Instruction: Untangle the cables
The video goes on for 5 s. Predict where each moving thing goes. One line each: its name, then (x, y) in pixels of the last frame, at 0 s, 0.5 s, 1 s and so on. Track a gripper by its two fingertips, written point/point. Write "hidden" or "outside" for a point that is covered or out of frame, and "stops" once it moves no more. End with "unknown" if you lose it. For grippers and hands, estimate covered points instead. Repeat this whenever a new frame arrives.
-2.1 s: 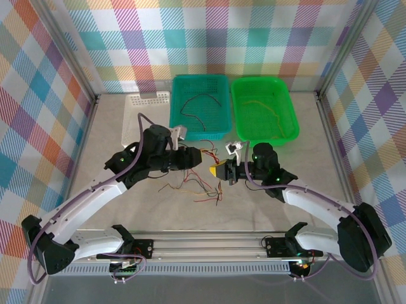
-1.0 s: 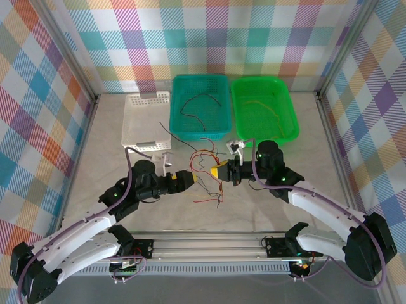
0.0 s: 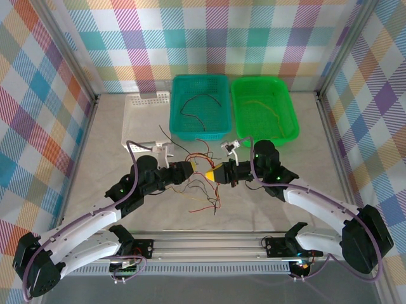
yellow cable: (202, 180) (201, 179) (201, 175) (201, 176) (203, 179) (205, 183) (206, 185) (206, 184) (208, 182) (217, 159) (223, 154)
red cable: (209, 177) (209, 174) (207, 170) (207, 171) (210, 174) (213, 177) (214, 180) (214, 179) (216, 177) (205, 169) (174, 164)
red cable: (200, 171) (200, 170) (199, 167) (199, 167) (200, 169) (201, 172) (201, 173) (201, 172) (202, 171) (189, 168) (160, 163)
black cable: (197, 161) (197, 158) (198, 156) (199, 156) (203, 159) (206, 161) (208, 163) (207, 162) (208, 160) (198, 162) (169, 158)
black cable: (204, 186) (204, 184) (203, 180) (203, 180) (206, 183) (208, 186) (210, 189) (210, 187) (211, 186) (207, 180) (187, 178)
robot's left gripper: (191, 165)/(194, 164) (189, 165)/(192, 165) (190, 168)/(192, 168) (190, 168)/(190, 168) (191, 170)/(191, 170) (192, 172)/(192, 172) (193, 172)/(193, 172) (192, 171)/(192, 171) (192, 172)/(192, 172) (173, 170)/(173, 170) (144, 169)/(144, 169)
robot's right gripper: (206, 175)/(206, 175) (206, 173)/(206, 172) (205, 169)/(206, 169) (206, 169)/(206, 169) (216, 172)/(223, 166) (211, 161)/(217, 156) (210, 164)/(216, 159) (210, 162)/(216, 158) (215, 158)/(215, 158) (269, 132)/(269, 132) (319, 143)/(320, 143)

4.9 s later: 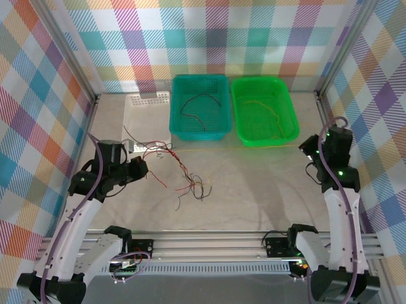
yellow cable: (219, 155) (237, 151) (279, 143) (292, 171) hidden hidden hidden hidden hidden hidden (273, 134)
red cable: (174, 163) (174, 167) (176, 169) (173, 175) (185, 174) (198, 172) (206, 171) (206, 171) (203, 172) (197, 174) (191, 177)
red cable: (160, 163) (159, 165) (160, 168) (159, 172) (172, 170) (185, 167) (193, 166) (193, 166) (191, 167) (183, 170) (176, 173)
black cable: (169, 158) (169, 160) (172, 164) (171, 169) (183, 166) (194, 163) (201, 160) (202, 158) (199, 160) (193, 164) (187, 168)
black cable: (187, 177) (187, 179) (186, 181) (184, 186) (193, 184) (202, 183) (206, 181) (206, 180) (204, 180) (199, 183) (193, 186)
robot's left gripper: (146, 167)/(146, 167) (143, 170)/(143, 170) (144, 172)/(144, 172) (146, 173)/(146, 173) (158, 173)/(158, 173) (179, 167)/(179, 167) (181, 166)/(181, 166) (183, 167)/(183, 167) (183, 166)/(183, 166) (156, 171)/(156, 171) (162, 173)/(162, 173)
robot's right gripper: (310, 140)/(310, 141) (340, 132)/(340, 133) (366, 123)/(366, 124) (401, 163)/(401, 163) (301, 130)/(302, 130) (240, 162)/(244, 163) (225, 167)/(234, 166) (209, 170)/(218, 166) (210, 170)/(210, 169) (272, 156)/(272, 156) (284, 110)/(284, 111)

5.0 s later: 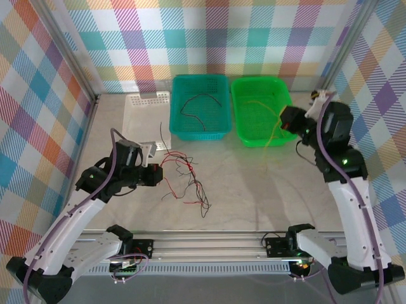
yellow cable: (273, 134) (267, 102) (262, 83) (255, 106) (259, 118) (262, 117) (263, 125) (267, 125) stops
red cable: (191, 177) (193, 179) (193, 180) (195, 180) (198, 182) (202, 182) (205, 181) (209, 179) (213, 177) (222, 161) (254, 155)
red cable: (176, 173) (178, 173) (179, 173) (180, 174) (184, 177) (189, 177) (192, 176) (198, 176) (201, 175) (205, 172) (238, 164)
black cable: (187, 168) (189, 170) (189, 171) (190, 171) (193, 174) (197, 173) (201, 172) (206, 170) (208, 169) (211, 164) (237, 160)
black cable: (193, 186) (195, 188) (195, 189) (196, 189) (199, 191) (201, 191) (204, 191) (207, 190) (210, 190) (221, 180) (237, 171)
black cable: (187, 194) (188, 194) (188, 194) (188, 194) (189, 195) (190, 195) (192, 195) (192, 195) (192, 194) (202, 188) (211, 184)
robot's left gripper: (162, 173)/(162, 173) (166, 174)/(166, 174) (167, 174)/(167, 174) (168, 174)/(168, 174) (173, 177)/(173, 177) (178, 177)/(178, 177) (182, 176)/(182, 176) (187, 172)/(187, 172) (191, 174)/(191, 174) (189, 174)/(189, 174) (182, 172)/(182, 172)
robot's right gripper: (284, 109)/(284, 109) (287, 40)/(288, 40) (285, 11)/(286, 11) (258, 74)/(259, 74) (261, 104)/(265, 106) (261, 92)/(279, 100) (255, 111)/(272, 118) (212, 169)/(223, 163) (205, 156)/(212, 151) (223, 135)/(224, 135) (269, 129)/(269, 129)

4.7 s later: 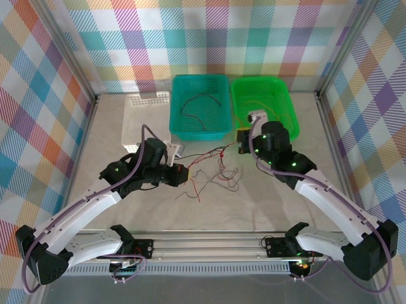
red cable: (227, 153) (272, 155) (268, 159) (252, 163) (242, 166) (241, 165) (240, 166) (233, 169) (216, 170) stops
red cable: (207, 170) (259, 161) (257, 170) (242, 183) (233, 190) (232, 188) (231, 188) (224, 195) (213, 192) stops
black cable: (213, 161) (253, 160) (252, 172) (240, 187) (233, 196) (233, 194) (232, 195) (227, 204) (222, 204) stops
black cable: (226, 175) (244, 169) (243, 179) (236, 194) (232, 202) (233, 201) (232, 201) (227, 203) (220, 200) stops
black cable: (206, 184) (214, 184) (216, 192) (217, 203) (218, 210) (218, 210) (218, 210) (217, 212) (215, 209) stops
robot's left gripper: (188, 174)/(188, 174) (167, 178)/(167, 178) (173, 180)/(184, 180) (209, 178)/(219, 181) (228, 189)/(235, 195) (230, 195)/(234, 199) (231, 197)/(231, 197) (224, 191)/(224, 191) (219, 185)/(219, 185) stops
robot's right gripper: (240, 130)/(240, 130) (299, 127)/(300, 127) (279, 126)/(279, 126) (249, 134)/(249, 133) (243, 137)/(243, 136) (241, 135)/(242, 135) (241, 136)/(241, 136) (237, 155)/(244, 154) (233, 178)/(239, 177) (222, 180)/(226, 179) (218, 182)/(222, 181)

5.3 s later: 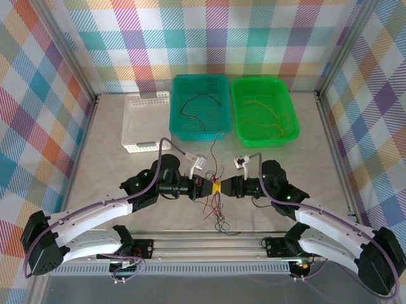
red cable: (216, 170) (221, 170) (232, 175) (242, 179) (253, 183) (255, 183) stops
red cable: (211, 193) (212, 193) (222, 185) (232, 176) (242, 168) stops
black cable: (219, 205) (219, 205) (224, 200) (229, 194) (233, 189) stops
black cable: (218, 201) (217, 201) (199, 194) (181, 188) (164, 182) (177, 179) (191, 175) (192, 175) stops
black cable: (214, 209) (213, 209) (190, 200) (167, 191) (145, 182) (168, 175) (191, 168) (192, 168) (192, 169) (193, 169) (191, 172)
robot's left gripper: (217, 187)/(217, 187) (210, 184)/(210, 184) (165, 164)/(165, 164) (128, 146)/(128, 146) (147, 142)/(147, 142) (174, 136)/(174, 136) (179, 139)/(179, 139) (183, 143)/(183, 143) (175, 144)/(185, 144) (175, 163)/(185, 163) (180, 159)/(186, 160)
robot's right gripper: (215, 185)/(218, 184) (220, 183)/(220, 183) (252, 179)/(252, 179) (264, 186)/(265, 186) (251, 171)/(260, 174) (217, 170)/(226, 164) (191, 162)/(199, 153) (181, 158)/(186, 151) (186, 155)/(186, 154) (187, 151)/(187, 151) (183, 155)/(184, 155)

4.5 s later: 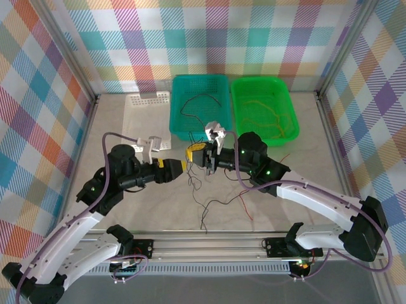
red cable: (257, 183) (257, 183) (257, 183) (257, 183) (257, 183) (257, 183) (257, 183) (252, 181) (233, 178) (226, 181) (235, 189)
red cable: (242, 168) (242, 168) (242, 168) (242, 168) (242, 168) (242, 168) (242, 168) (241, 169) (237, 173) (232, 176) (241, 183)
black cable: (233, 189) (233, 189) (233, 189) (233, 189) (233, 189) (233, 189) (233, 189) (245, 176) (239, 171) (232, 171) (229, 172)
black cable: (195, 174) (195, 175) (194, 177) (193, 178) (200, 178) (201, 170) (198, 168) (177, 151) (165, 120) (154, 114) (142, 101)
black cable: (193, 169) (191, 172) (189, 175) (188, 178) (195, 186) (200, 187) stops
robot's left gripper: (175, 162)/(185, 163) (180, 159)/(186, 160) (184, 158)/(184, 158) (180, 156)/(180, 156) (180, 156)/(180, 156) (186, 161)/(189, 165) (189, 163)/(189, 163) (152, 107)/(152, 107) (135, 58)/(135, 58) (139, 61)/(139, 61) (129, 55)/(129, 55)
robot's right gripper: (187, 151)/(187, 151) (183, 155)/(184, 155) (181, 155)/(181, 155) (185, 158)/(187, 155) (191, 158)/(191, 158) (190, 144)/(190, 143) (188, 146)/(188, 146) (216, 139)/(226, 137) (210, 161)/(222, 158) (194, 166)/(196, 165) (216, 169)/(217, 169)

